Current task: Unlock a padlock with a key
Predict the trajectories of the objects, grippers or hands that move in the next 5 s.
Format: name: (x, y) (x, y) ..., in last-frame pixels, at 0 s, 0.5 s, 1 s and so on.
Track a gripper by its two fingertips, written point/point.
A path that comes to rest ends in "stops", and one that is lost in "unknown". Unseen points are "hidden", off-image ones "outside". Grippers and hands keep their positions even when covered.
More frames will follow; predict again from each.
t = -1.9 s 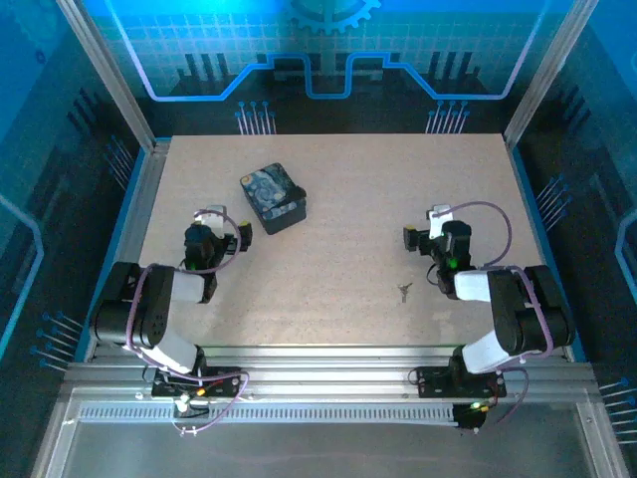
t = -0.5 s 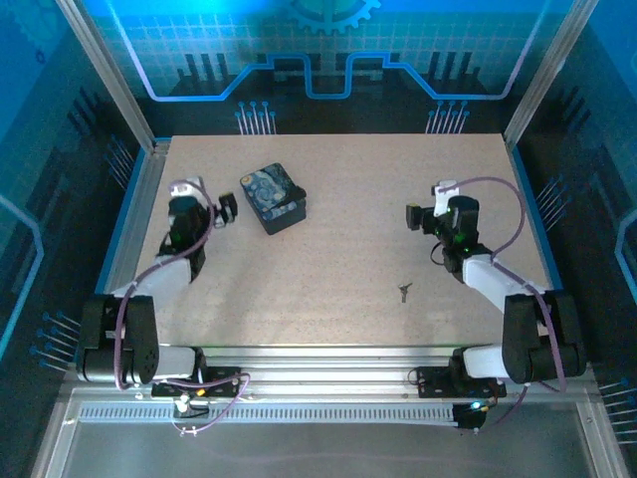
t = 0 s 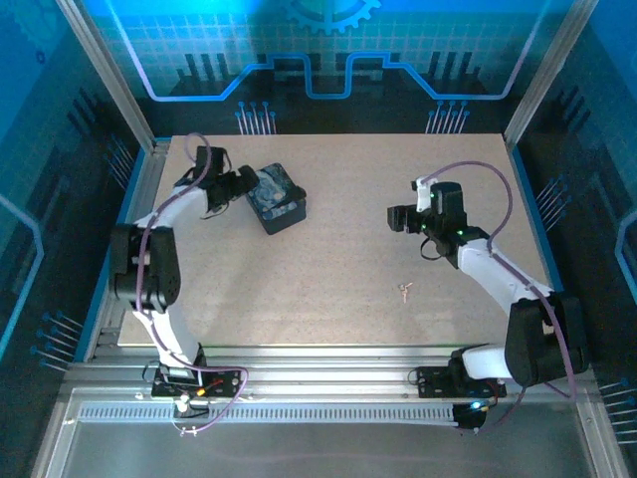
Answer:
blue patterned tin box: (274, 198) (291, 199) (294, 208) (297, 217) (300, 224) stops
small black padlock: (301, 193) (315, 193) (318, 211) (322, 229) (324, 244) (324, 244) (324, 244) (324, 244) (324, 244) hidden hidden
small silver keys on a ring: (404, 291) (404, 291) (404, 291) (404, 291) (404, 291) (404, 291) (404, 291) (404, 291) (400, 292) (393, 287) (390, 285)
robot's left gripper: (222, 192)/(249, 178) (263, 197)/(283, 194) (312, 213)/(330, 219) (265, 195)/(288, 191) (249, 218)/(274, 211) (229, 210)/(262, 204) (247, 215)/(281, 213) (253, 215)/(287, 215) (258, 218)/(291, 219) (330, 252)/(351, 259) (370, 271)/(380, 271)
robot's right gripper: (396, 208)/(425, 207) (389, 218)/(416, 215) (371, 225)/(393, 225) (328, 241)/(343, 242) (310, 235)/(327, 235) (396, 266)/(414, 272) (398, 282)/(412, 288) (401, 286)/(410, 290) (403, 284)/(403, 284) (398, 277)/(398, 277) (397, 277)/(397, 277)

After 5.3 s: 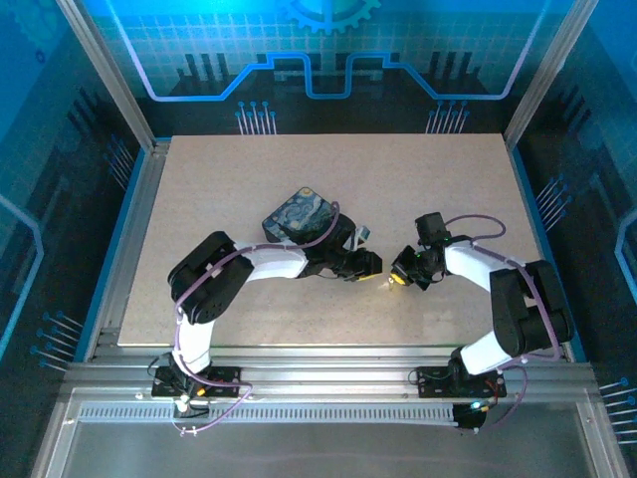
small silver keys on a ring: (389, 284) (386, 279) (385, 277) (383, 281) (371, 271) (361, 261) (358, 259) (357, 259) (356, 256) (355, 250) (355, 251)
robot's left gripper: (378, 269)/(385, 267) (381, 271)/(388, 269) (385, 271)/(389, 270) (383, 272)/(383, 272) (367, 264)/(367, 264) (355, 256)/(355, 256) (355, 256)/(355, 256) (341, 248)/(349, 250) (334, 236)/(343, 238) (326, 234)/(334, 247) (341, 229)/(343, 246)
robot's right gripper: (396, 276)/(396, 276) (394, 272)/(394, 272) (392, 270)/(392, 270) (389, 267)/(395, 273) (375, 249)/(383, 253) (366, 253)/(371, 256) (360, 257)/(362, 258) (361, 257)/(361, 257) (361, 259)/(361, 259) (359, 246)/(359, 246) (358, 251)/(358, 251)

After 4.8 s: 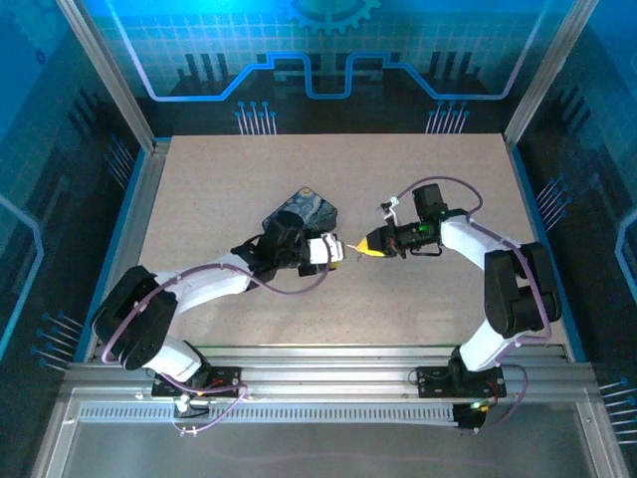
small silver keys on a ring: (356, 251) (352, 250) (349, 252) (348, 253) (347, 254) (347, 254) (346, 256) (341, 257) (339, 260) stops
robot's left gripper: (333, 236)/(336, 254) (344, 227)/(345, 241) (341, 236)/(341, 248) (340, 239)/(340, 249) (341, 243)/(341, 245) (341, 247)/(341, 247) (338, 248)/(338, 248) (335, 258)/(335, 258) (336, 259)/(336, 259) (334, 260)/(334, 260) (332, 263)/(332, 263)
robot's right gripper: (360, 249)/(360, 249) (354, 252)/(354, 252) (354, 250)/(354, 250) (354, 250)/(354, 250) (351, 251)/(351, 251) (349, 250)/(353, 254) (362, 241)/(366, 244) (349, 247)/(352, 244) (343, 252)/(345, 251) (343, 252)/(343, 252) (339, 255)/(340, 254)

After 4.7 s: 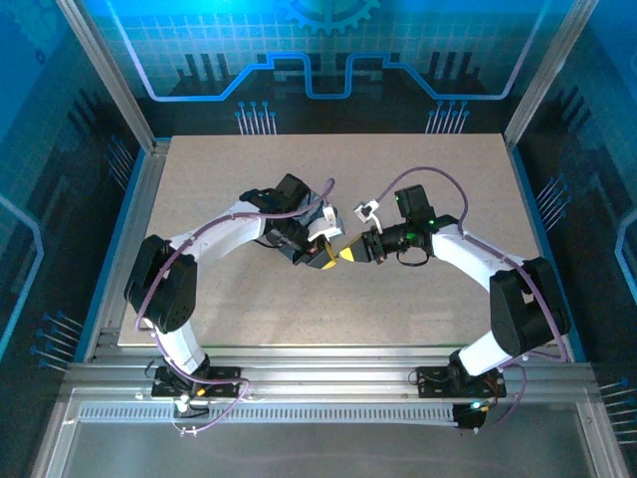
blue patterned tin box: (300, 224) (300, 224) (300, 224) (300, 224) (300, 224) (300, 224) (299, 222) (295, 217) (289, 209) stops
small silver keys on a ring: (337, 259) (336, 259) (334, 259) (341, 257) (352, 251) (358, 241) (368, 237) (378, 241) stops
robot's left gripper: (334, 261)/(334, 261) (331, 263)/(331, 263) (330, 264)/(330, 264) (326, 238)/(330, 255) (293, 172)/(319, 193) (271, 179)/(301, 175) (306, 251)/(334, 240) (298, 236)/(323, 222) (294, 234)/(316, 223) (296, 233)/(313, 226) (302, 230)/(313, 227)
robot's right gripper: (342, 253)/(342, 252) (338, 255)/(339, 254) (336, 255)/(336, 255) (344, 258)/(344, 258) (357, 246)/(357, 246) (361, 235)/(361, 235) (372, 232)/(372, 232) (382, 236)/(382, 236) (382, 238)/(382, 238) stops

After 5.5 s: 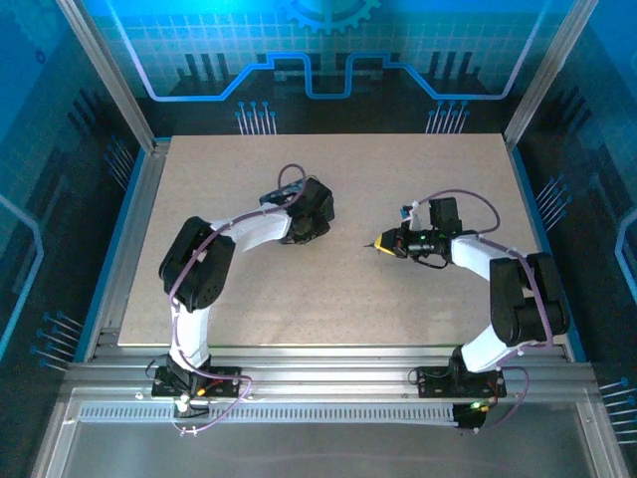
blue patterned tin box: (297, 208) (312, 210) (320, 211) (316, 213) (317, 211) (317, 211) (316, 211) (316, 211) stops
small black padlock: hidden (327, 228) (330, 220) (328, 220) (327, 217) (327, 217) (326, 217) (326, 217) stops
small silver keys on a ring: (373, 247) (350, 235) (354, 218) (351, 220) (349, 222) (349, 221) (348, 221) (347, 220) (345, 219) (343, 217) (341, 215)
robot's left gripper: (310, 227)/(319, 224) (328, 225)/(334, 218) (333, 217)/(337, 208) (332, 216)/(334, 207) (332, 213)/(334, 204) (332, 212)/(334, 203) (331, 213)/(333, 204) (330, 211)/(332, 202) stops
robot's right gripper: (377, 243)/(377, 243) (356, 230)/(356, 230) (359, 214)/(359, 214) (354, 217)/(354, 217) (354, 217)/(354, 217) (353, 217)/(353, 217) (352, 218)/(352, 218) (350, 215)/(350, 215) (350, 215)/(350, 215) (348, 214)/(348, 214) (346, 211)/(346, 211)

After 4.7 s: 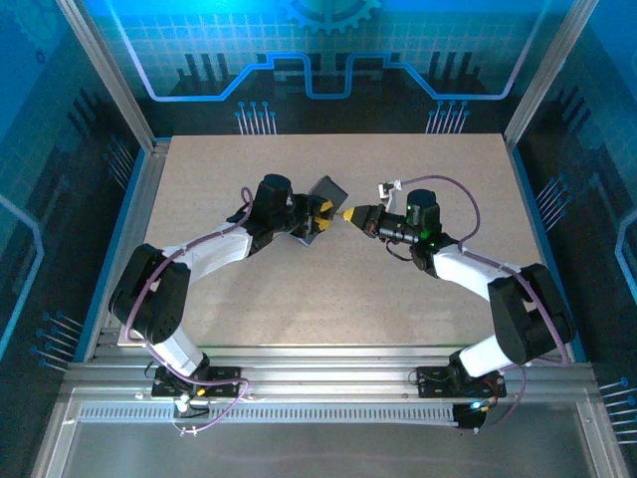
blue patterned tin box: (313, 210) (311, 209) (312, 210) (310, 210) (309, 210) (304, 211) (300, 212) (297, 214) stops
small black padlock: (323, 215) (321, 213) (322, 215) (321, 216) (319, 217) (315, 219) (310, 220) (306, 225) (306, 233) (305, 242) (305, 247)
small silver keys on a ring: (342, 216) (339, 214) (336, 219) (334, 223) (332, 227) (332, 231) (332, 235) (334, 237) (339, 238) (344, 239) (346, 240)
robot's left gripper: (329, 211)/(330, 202) (327, 210)/(328, 200) (328, 212)/(329, 202) (328, 211)/(329, 202) (323, 214)/(325, 205) (321, 215)/(324, 207) (310, 217)/(313, 208) (304, 223)/(310, 215) (300, 246)/(310, 239) (301, 238)/(317, 230) (328, 234)/(339, 234)
robot's right gripper: (347, 212)/(347, 212) (345, 210)/(345, 210) (343, 216)/(343, 216) (339, 223)/(339, 223) (338, 223)/(338, 223) (337, 225)/(337, 225) (338, 231)/(338, 231) (345, 233)/(345, 233) (354, 236)/(354, 236) (357, 242)/(357, 242) (351, 237)/(351, 237)

